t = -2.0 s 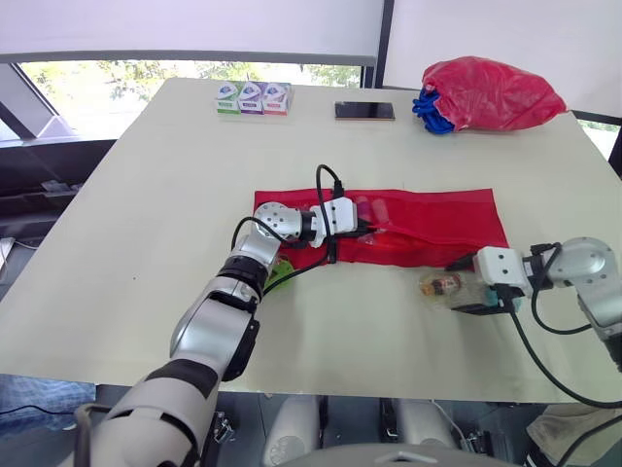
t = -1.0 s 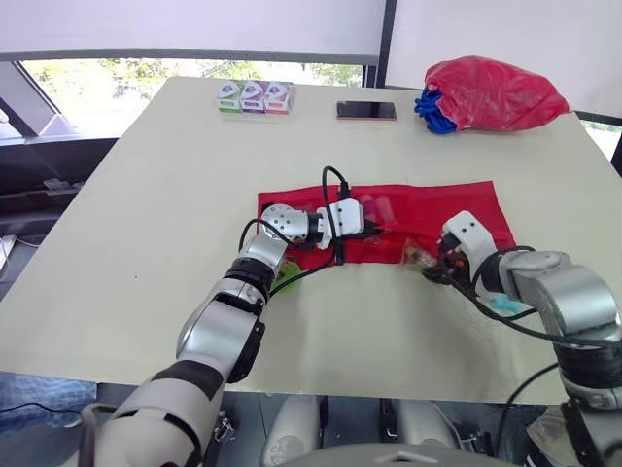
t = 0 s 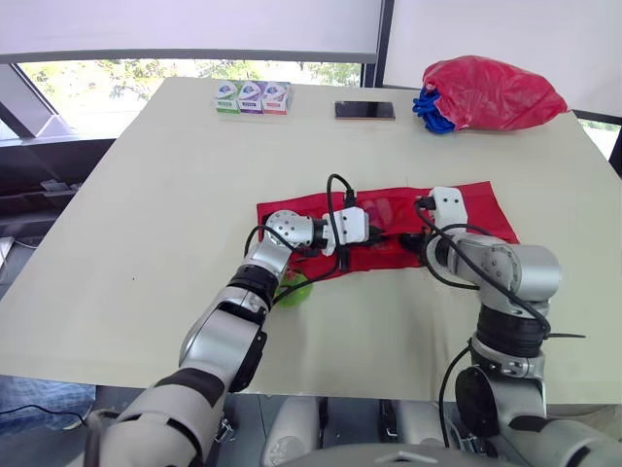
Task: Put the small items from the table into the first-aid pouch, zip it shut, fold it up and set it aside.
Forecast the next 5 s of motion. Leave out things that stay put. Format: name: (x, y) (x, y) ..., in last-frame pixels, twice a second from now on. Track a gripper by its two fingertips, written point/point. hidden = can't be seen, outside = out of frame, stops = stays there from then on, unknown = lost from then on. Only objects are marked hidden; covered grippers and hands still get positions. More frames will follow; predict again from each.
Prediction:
red first-aid pouch: (385, 229) (387, 230) (388, 230) (387, 231) (361, 230) (328, 229) (319, 226) (326, 224) stops
teal wipes packet: hidden (503, 297) hidden (504, 278) (491, 278) (474, 278) (473, 280) (477, 281) stops
green donut zipper charm: (290, 289) (291, 290) (291, 290) (288, 291) (257, 286) (220, 280) (208, 271) (210, 264) stops
left gripper: (389, 236)/(389, 239) (391, 237)/(391, 240) (390, 237)/(390, 239) (388, 237)/(388, 240) (358, 237)/(358, 239) (320, 235)/(320, 238) (313, 227)/(313, 237) (338, 206)/(340, 247) (393, 206)/(395, 244) (410, 219)/(411, 240) (413, 226)/(413, 231)
right gripper: (398, 236)/(398, 240) (397, 235)/(394, 240) (405, 239)/(402, 243) (406, 242)/(404, 247) (471, 253)/(457, 272) (551, 265)/(522, 303) (554, 253)/(525, 294) (547, 252)/(517, 292) (536, 254)/(502, 292) (542, 255)/(506, 292) (528, 254)/(498, 292)

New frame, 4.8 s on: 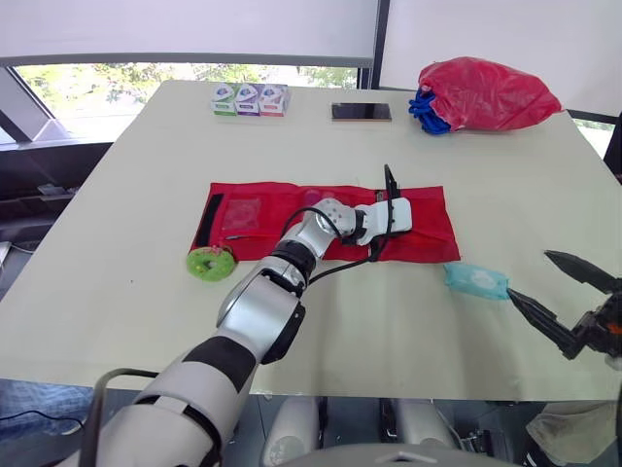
red first-aid pouch: (327, 223) (328, 222) (329, 222) (337, 224) (349, 225) (354, 225) (357, 227) (359, 229) (359, 229) (362, 231) (369, 234)
teal wipes packet: (477, 281) (479, 282) (481, 282) (471, 273) (454, 262) hidden hidden (454, 248) (454, 248) hidden hidden
green donut zipper charm: (210, 264) (212, 263) (214, 264) (221, 264) (232, 264) (238, 264) (241, 265) (242, 265) (243, 265) (245, 266) (250, 266)
left gripper: (412, 226)/(412, 231) (415, 227)/(415, 231) (418, 229)/(418, 233) (427, 232)/(427, 235) (442, 236)/(442, 240) (451, 239)/(451, 243) (454, 241)/(454, 245) (454, 241)/(454, 245) (455, 241)/(455, 245) (461, 243)/(461, 247) (466, 242)/(467, 254)
right gripper: (543, 252)/(506, 289) (505, 258)/(486, 296) (491, 272)/(483, 297) (480, 280)/(476, 289) (457, 267)/(454, 272) (449, 250)/(446, 256) (449, 243)/(439, 253) (458, 246)/(443, 259) (464, 246)/(454, 256) (462, 240)/(459, 244) (496, 254)/(485, 259)

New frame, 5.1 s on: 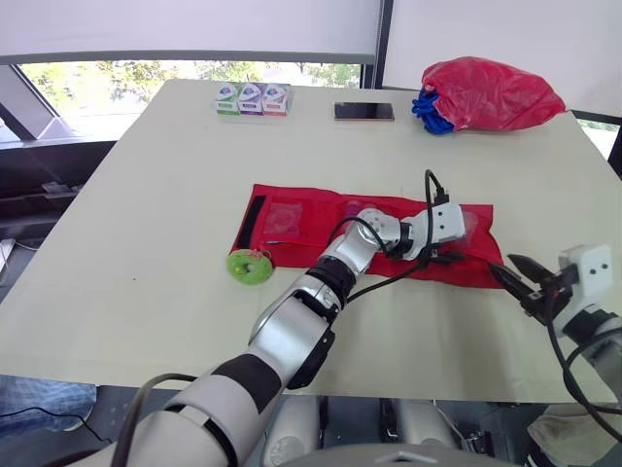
red first-aid pouch: (368, 234) (365, 236) (365, 236) (408, 244) (433, 249) stops
small brown item in clear wrapper: hidden hidden (382, 223) (424, 230) (450, 234) (450, 234) (450, 234) (450, 234) hidden hidden hidden
green donut zipper charm: (250, 267) (246, 269) (246, 269) (294, 286) (323, 296) (322, 296) (322, 296) (323, 296) (321, 297) (319, 296) (320, 289)
left gripper: (463, 234)/(466, 257) (419, 210)/(420, 256) (343, 226)/(340, 274) (336, 227)/(336, 277) (324, 232)/(325, 272) (307, 244)/(305, 255) (317, 244)/(315, 249) (334, 242)/(332, 245) (331, 248)/(330, 251) stops
right gripper: (507, 255)/(488, 263) (516, 268)/(479, 272) (483, 273)/(476, 275) (534, 278)/(529, 281) (553, 269)/(544, 282) (524, 239)/(501, 276) (487, 227)/(465, 276) (449, 221)/(431, 279) (395, 237)/(379, 292) (354, 256)/(342, 299) (339, 270)/(333, 294)

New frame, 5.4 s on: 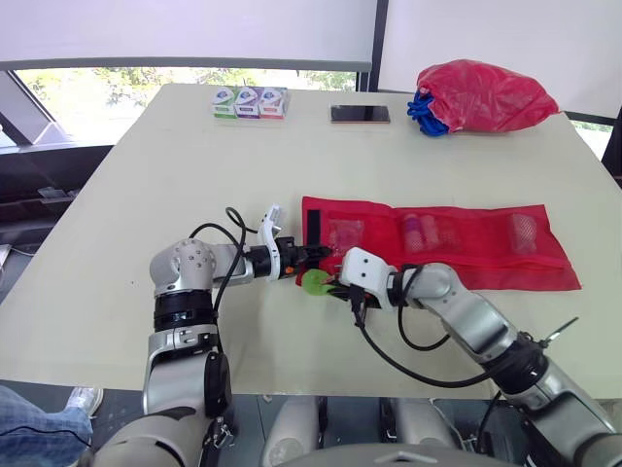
red first-aid pouch: (434, 246) (412, 246) (390, 246) (365, 243) (328, 237) (333, 236) (339, 234) (344, 232) (341, 235) (338, 236) (335, 236)
small brown item in clear wrapper: (447, 233) (429, 232) (409, 232) (383, 231) (351, 225) (355, 225) stops
green donut zipper charm: (321, 283) (406, 266) (484, 255) (528, 252) (499, 263) (502, 266) (505, 267) (508, 268) (508, 269) (507, 266) (504, 263)
left gripper: (333, 250)/(332, 253) (313, 253)/(312, 256) (291, 256)/(290, 258) (263, 253)/(262, 256) (231, 252)/(229, 255) (201, 236)/(223, 251) (220, 216)/(235, 243) (239, 195)/(247, 235) (235, 186)/(241, 230) (253, 195)/(254, 242) (277, 207)/(273, 258)
right gripper: (328, 282)/(327, 290) (414, 270)/(412, 276) (492, 261)/(488, 266) (535, 257)/(531, 262) (577, 260)/(535, 267) (503, 277)/(468, 277) (495, 280)/(461, 278) (487, 282)/(454, 278) (484, 280)/(452, 277) (466, 261)/(446, 261) (443, 238)/(438, 241)

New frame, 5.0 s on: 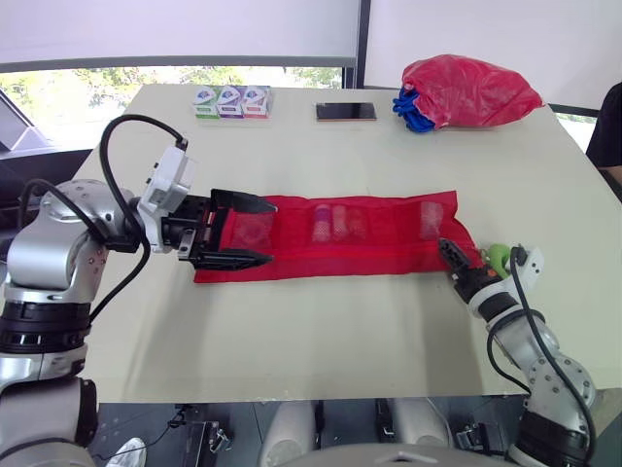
red first-aid pouch: (335, 236) (360, 249) (385, 262) (392, 270) (370, 272) (348, 273) stops
small brown item in clear wrapper: (357, 225) (379, 238) (402, 252) (415, 260) hidden hidden hidden hidden hidden hidden hidden
green donut zipper charm: (504, 263) (523, 258) (542, 253) (518, 254) (429, 265) (340, 276) (342, 277) (343, 278) (344, 280) (343, 282) (342, 286)
left gripper: (277, 207)/(273, 258) (287, 207)/(282, 259) (296, 207)/(290, 260) (299, 207)/(295, 259) (290, 208)/(294, 254) (282, 208)/(293, 249) (278, 214)/(283, 243) (274, 220)/(274, 237) (271, 229)/(267, 235) (271, 250)/(268, 255) (268, 270)/(266, 274)
right gripper: (443, 238)/(438, 241) (472, 248)/(467, 251) (501, 259)/(496, 261) (500, 263)/(494, 273) (456, 257)/(447, 288) (411, 252)/(399, 303) (407, 235)/(394, 288) (402, 219)/(389, 273) (398, 206)/(384, 262) (394, 209)/(381, 266) (391, 214)/(378, 271)

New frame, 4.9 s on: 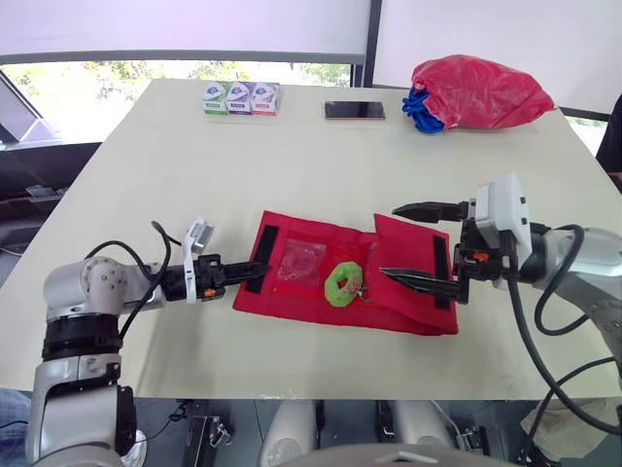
red first-aid pouch: (349, 274) (343, 271) (337, 267) (365, 261) (383, 263) (390, 267) (392, 268) (393, 270) (392, 272) (392, 275) (394, 278)
left gripper: (271, 267)/(269, 270) (272, 256)/(270, 260) (277, 237)/(275, 241) (350, 234)/(348, 237) (382, 243)/(380, 246) (391, 247)/(389, 250) (401, 253)/(399, 256) (409, 251)/(410, 262) (419, 246)/(424, 264) (428, 252)/(434, 267) (429, 266)/(434, 275)
right gripper: (392, 211)/(379, 270) (382, 239)/(374, 273) (370, 270)/(369, 274) (364, 269)/(363, 273) (400, 265)/(399, 269) (466, 258)/(463, 270) (500, 252)/(489, 287) (506, 250)/(497, 293) (510, 252)/(502, 296) (519, 256)/(509, 299) (521, 257)/(510, 300)

